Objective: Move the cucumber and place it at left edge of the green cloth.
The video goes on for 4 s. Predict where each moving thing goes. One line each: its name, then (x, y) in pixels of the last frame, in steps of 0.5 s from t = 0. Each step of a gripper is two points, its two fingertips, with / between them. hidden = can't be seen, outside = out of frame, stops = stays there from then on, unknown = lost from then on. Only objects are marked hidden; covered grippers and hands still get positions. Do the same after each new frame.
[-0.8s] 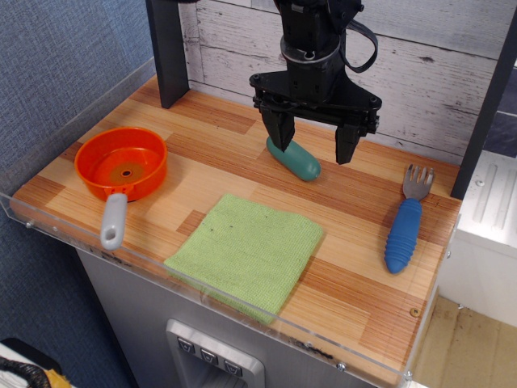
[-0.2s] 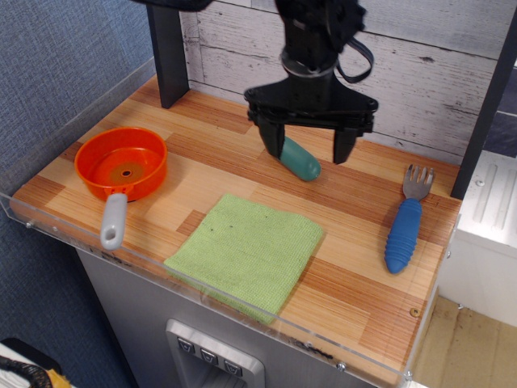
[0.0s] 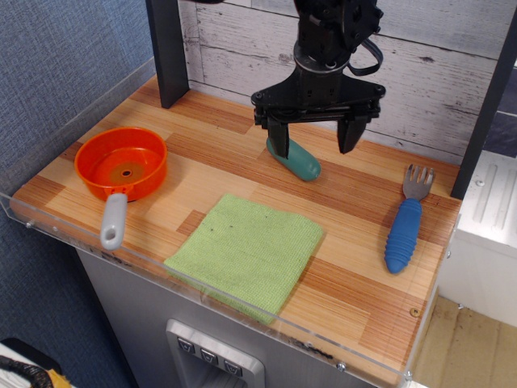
green toy cucumber: (293, 158) (293, 158) (293, 158) (292, 157) (284, 165) (265, 185) (245, 205) (238, 224) (238, 234)
black robot gripper: (283, 157)/(346, 153) (277, 155)/(330, 141) (279, 165)/(327, 148) (283, 171)/(316, 157) (275, 183)/(302, 171) (252, 202)/(284, 192) (230, 220)/(266, 214) (221, 238)/(259, 232) (220, 250)/(260, 241)

